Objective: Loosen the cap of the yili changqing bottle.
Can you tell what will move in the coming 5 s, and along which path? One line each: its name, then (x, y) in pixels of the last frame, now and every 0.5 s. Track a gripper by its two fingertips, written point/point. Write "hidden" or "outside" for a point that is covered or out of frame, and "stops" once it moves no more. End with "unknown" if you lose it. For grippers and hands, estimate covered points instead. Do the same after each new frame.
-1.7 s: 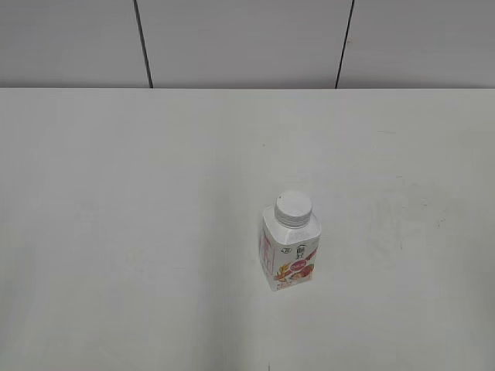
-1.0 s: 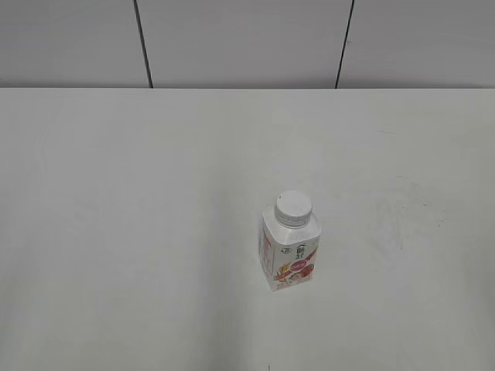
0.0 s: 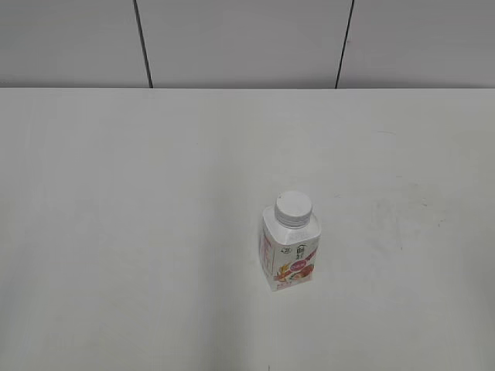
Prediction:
robot's left gripper: outside outside outside outside outside outside outside/(31, 93) (93, 137)/(119, 154) (154, 187)/(162, 221) (197, 193)/(202, 235) (224, 187)/(228, 229)

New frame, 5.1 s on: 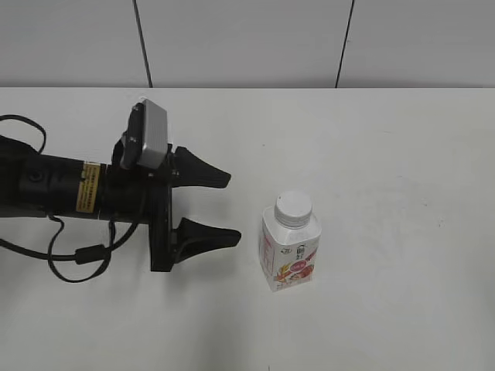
robot's left gripper: (234, 192)/(238, 233) (266, 198)/(270, 238) (285, 215)/(289, 258) (283, 202)/(293, 241) (284, 214)/(290, 253) (284, 218)/(289, 249) stops
robot's right gripper: outside outside outside outside outside outside outside outside outside (442, 183)/outside (302, 176)/(351, 161)

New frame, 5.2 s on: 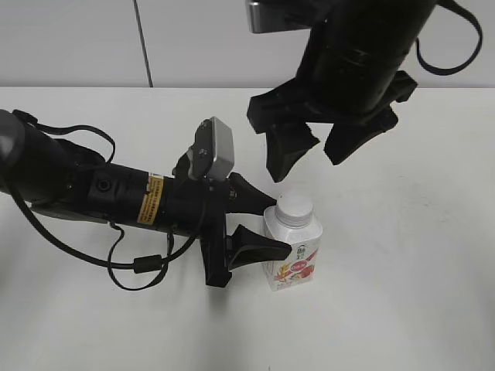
white bottle cap: (295, 208) (295, 208) (295, 208) (295, 208) (295, 208) (295, 208) (295, 210) (295, 210) (294, 204) (289, 177) (308, 144)
robot's right gripper: (276, 173)/(326, 159) (275, 195)/(319, 179) (269, 210)/(310, 196) (269, 212)/(309, 197) (276, 212)/(311, 193) (273, 213)/(307, 193) (276, 224)/(307, 205) (280, 222)/(305, 205) (301, 225)/(299, 197) (295, 196)/(287, 169) (296, 155)/(311, 131)

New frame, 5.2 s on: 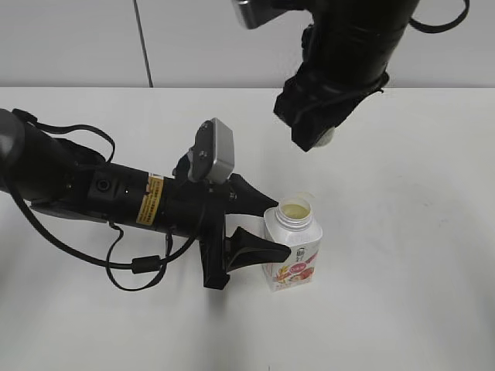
white bottle cap: (316, 132) (426, 153) (410, 197) (398, 223) (392, 225) stops
robot's left gripper: (284, 222)/(288, 253) (284, 222)/(288, 253) (284, 222)/(288, 253) (284, 222)/(288, 253) (284, 222)/(288, 253) (278, 214)/(282, 259) (247, 210)/(247, 252) (175, 132)/(191, 167) (69, 127)/(108, 147) (19, 141)/(64, 153) outside/(33, 154)
robot's right gripper: (305, 143)/(328, 123) (410, 163)/(439, 155) (398, 213)/(424, 208) (386, 221)/(412, 216) (379, 223)/(418, 215) (382, 227)/(421, 219) (390, 195)/(431, 187) (399, 139)/(443, 127) (404, 134)/(447, 121) (464, 125)/outside outside

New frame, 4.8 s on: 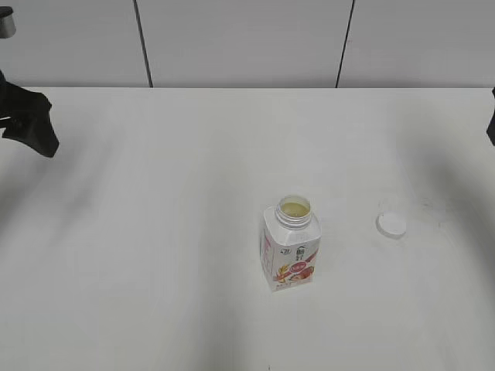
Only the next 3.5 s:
robot's left gripper: outside/(42, 142) outside outside outside outside stops

